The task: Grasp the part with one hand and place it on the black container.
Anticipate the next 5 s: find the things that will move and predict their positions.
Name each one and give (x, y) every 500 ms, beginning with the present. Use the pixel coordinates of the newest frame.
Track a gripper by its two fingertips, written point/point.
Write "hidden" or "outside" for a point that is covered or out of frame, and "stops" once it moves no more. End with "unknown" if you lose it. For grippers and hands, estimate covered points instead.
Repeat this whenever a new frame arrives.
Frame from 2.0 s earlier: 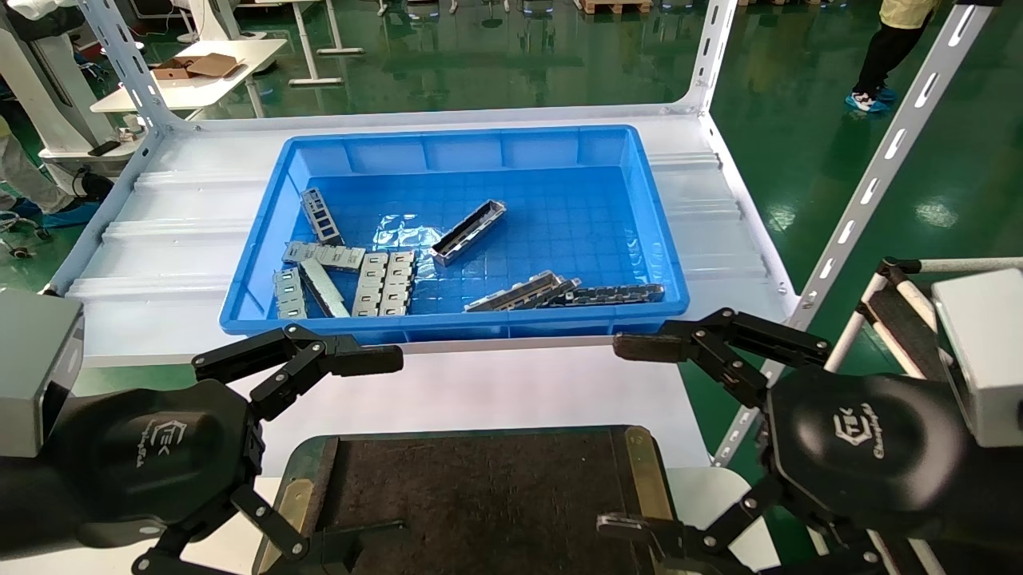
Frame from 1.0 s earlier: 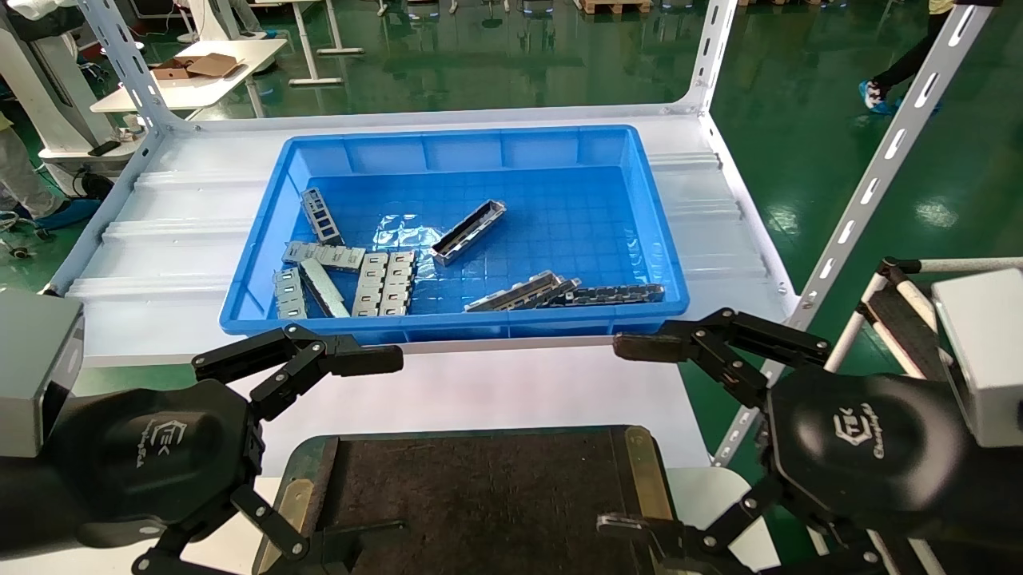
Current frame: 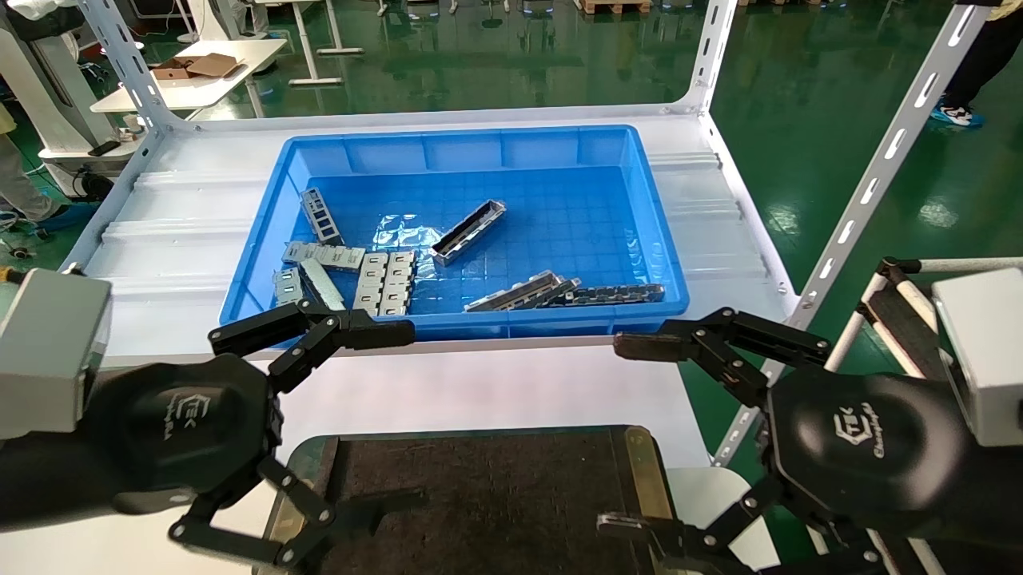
perforated metal channel part: (468, 232) (468, 232) (468, 232) (468, 232) (468, 232) (468, 232) (468, 232) (467, 231) (472, 221) (501, 187) (531, 200)
robot's left gripper: (419, 451)/(407, 335) (452, 362)/(427, 276) (479, 285)/(445, 224) (483, 236)/(443, 190) (478, 236)/(436, 198) (475, 255)/(433, 220) (470, 261)/(430, 229) (466, 259)/(435, 236) (463, 245)/(449, 235) (489, 204)/(477, 195) (512, 230)/(501, 220)
robot's right gripper: (659, 503)/(662, 369) (659, 503)/(662, 369) (659, 503)/(662, 369) (659, 503)/(662, 369) (659, 503)/(662, 369) (659, 503)/(662, 369) (656, 499)/(659, 371) (644, 478)/(647, 384) (634, 447)/(636, 407) (632, 431)/(633, 422) (632, 430)/(633, 423)

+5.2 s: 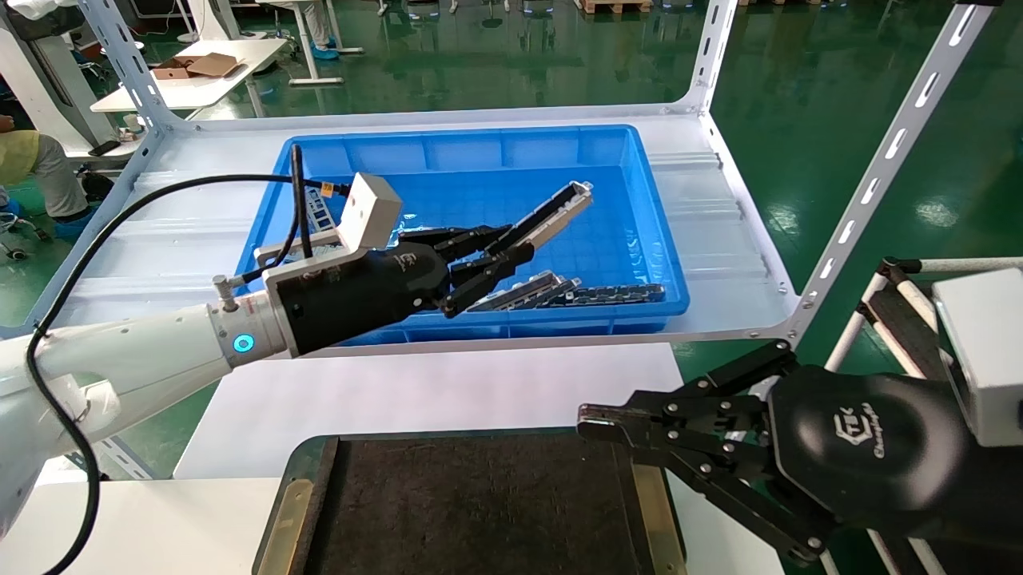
perforated metal channel part: (540, 222) (582, 345) (567, 418) (551, 492) (545, 488) (543, 483) (542, 488) (547, 495) (558, 498) stops
robot's left gripper: (517, 253)/(507, 242) (542, 371)/(534, 355) (534, 497)/(524, 484) (536, 531)/(524, 522) (547, 514)/(533, 510) (547, 505)/(533, 503) (546, 511)/(533, 510) (549, 514)/(535, 515) (563, 510)/(539, 510) (587, 491)/(543, 481) (576, 499)/(524, 473)
robot's right gripper: (632, 430)/(633, 423) (632, 430)/(633, 423) (632, 430)/(633, 423) (632, 430)/(633, 423) (632, 430)/(633, 423) (632, 430)/(633, 423) (632, 430)/(633, 423) (632, 430)/(633, 423) (634, 445)/(635, 410) (643, 476)/(646, 386) (655, 498)/(658, 372)

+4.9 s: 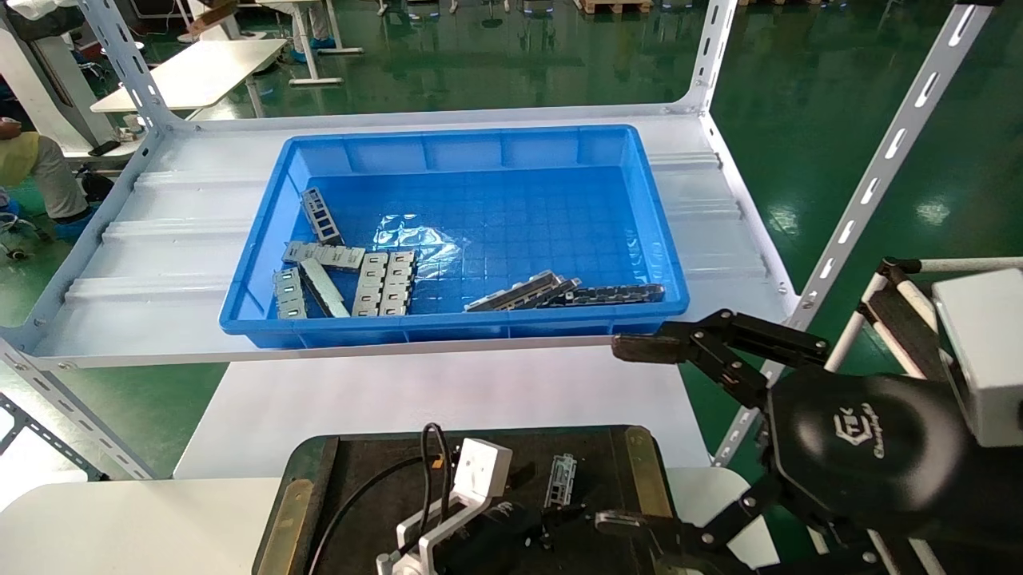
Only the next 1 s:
robot's left gripper: (584, 497)/(532, 473) (544, 513)/(496, 477) (543, 563)/(501, 510)

